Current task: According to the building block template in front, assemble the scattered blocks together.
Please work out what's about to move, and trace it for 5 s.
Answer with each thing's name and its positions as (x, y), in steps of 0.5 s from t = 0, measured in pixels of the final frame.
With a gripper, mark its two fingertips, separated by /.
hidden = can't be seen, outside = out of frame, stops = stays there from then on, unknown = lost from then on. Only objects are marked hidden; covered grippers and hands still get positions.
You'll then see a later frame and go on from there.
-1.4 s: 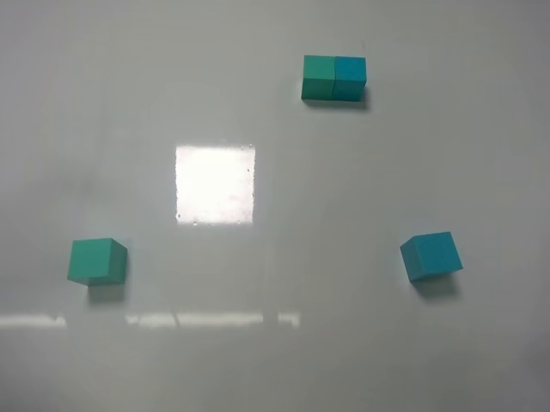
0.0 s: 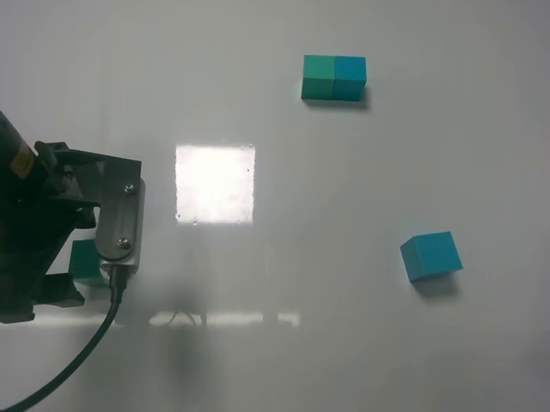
green cube: (98, 262) (98, 262) (121, 243) (162, 210) (259, 206) hidden hidden (263, 207) stops
left gripper: (95, 224)/(84, 301) (102, 228)/(90, 302) (127, 217)/(116, 279) (166, 192)/(160, 235) (257, 190)/(253, 230) (262, 179)/(257, 243) (242, 157)/(232, 219) (211, 137)/(194, 165) outside outside outside

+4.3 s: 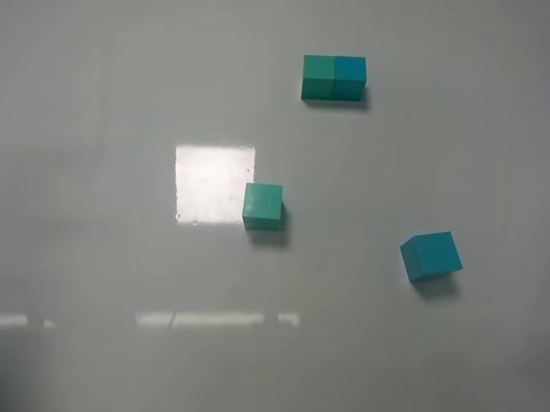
blue cube: (431, 257) (431, 257) (431, 257) (431, 257) (431, 257) (431, 257) (431, 257) (431, 257) (430, 256) (412, 227) (363, 210)
right gripper: outside outside outside outside outside (478, 186)/(486, 276) (452, 198)/(463, 282) (428, 219)/(444, 297) (419, 235)/(431, 290) (406, 211)/(404, 253) (363, 194)/(355, 236)

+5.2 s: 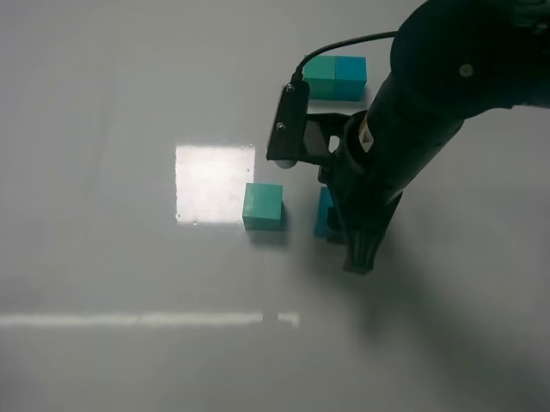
green cube: (263, 207) (256, 211) (253, 209) (253, 209) (253, 210) (268, 205) (328, 180) (314, 173) (311, 180) stops
blue cube: (337, 214) (294, 215) (290, 214) (290, 214) (289, 214) (289, 215) hidden hidden hidden hidden (346, 185)
right gripper: (339, 197)/(331, 238) (296, 197)/(290, 239) (287, 190)/(278, 238) (278, 176)/(264, 249) (277, 182)/(264, 246) (291, 192)/(284, 232) (348, 167)/(344, 208) (333, 158)/(330, 201) (332, 156)/(327, 211) outside outside

